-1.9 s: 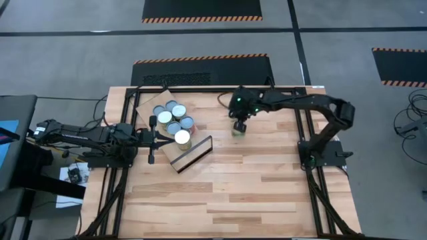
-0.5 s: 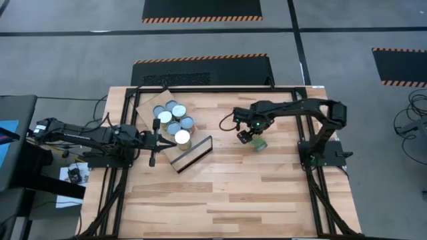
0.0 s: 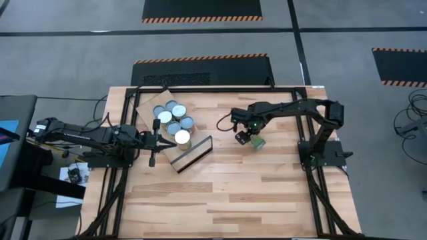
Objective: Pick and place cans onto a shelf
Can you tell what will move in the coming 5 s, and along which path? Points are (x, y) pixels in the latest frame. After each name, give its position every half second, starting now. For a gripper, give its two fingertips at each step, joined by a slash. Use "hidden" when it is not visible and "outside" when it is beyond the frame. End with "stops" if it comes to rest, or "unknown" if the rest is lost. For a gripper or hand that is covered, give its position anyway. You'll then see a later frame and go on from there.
green-labelled can: (256, 141) (252, 129) (224, 115) (210, 126) (203, 132) (200, 131) stops
robot's left gripper: (177, 145)/(177, 145) (177, 145)/(177, 145) (177, 144)/(177, 144) (177, 139)/(177, 139) (177, 139)/(177, 139) (182, 132)/(182, 132) (194, 133)/(194, 136) stops
robot's right gripper: (245, 139)/(254, 131) (240, 127)/(247, 118) (225, 120)/(226, 108) (213, 129)/(210, 118) (207, 135)/(203, 124) (204, 135)/(200, 123) stops

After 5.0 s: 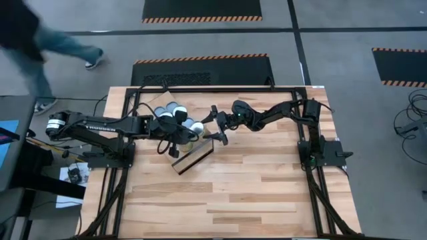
robot's left gripper: (194, 135)/(194, 135) (193, 137)/(193, 137) (193, 137)/(193, 137) (194, 137)/(194, 137) (196, 138)/(196, 138) (194, 138)/(194, 138) (195, 136)/(194, 139) (191, 136)/(191, 137) (185, 135)/(185, 135) (187, 135)/(187, 135) (184, 137)/(184, 137)
robot's right gripper: (203, 137)/(199, 123) (206, 136)/(201, 123) (211, 125)/(209, 119) (213, 122)/(213, 121) (214, 122)/(214, 121) (214, 122)/(214, 122) (214, 122)/(214, 122) (208, 138)/(208, 138) (205, 135)/(204, 134) (205, 137)/(205, 137) (230, 127)/(230, 127)

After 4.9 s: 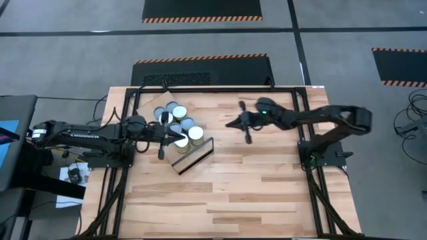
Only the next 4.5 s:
robot's left gripper: (186, 137)/(186, 137) (176, 137)/(176, 137) (165, 135)/(165, 135) stops
robot's right gripper: (224, 126)/(224, 126) (249, 128)/(249, 127) (262, 127)/(262, 126) (270, 120)/(270, 120) (268, 122)/(269, 121) stops

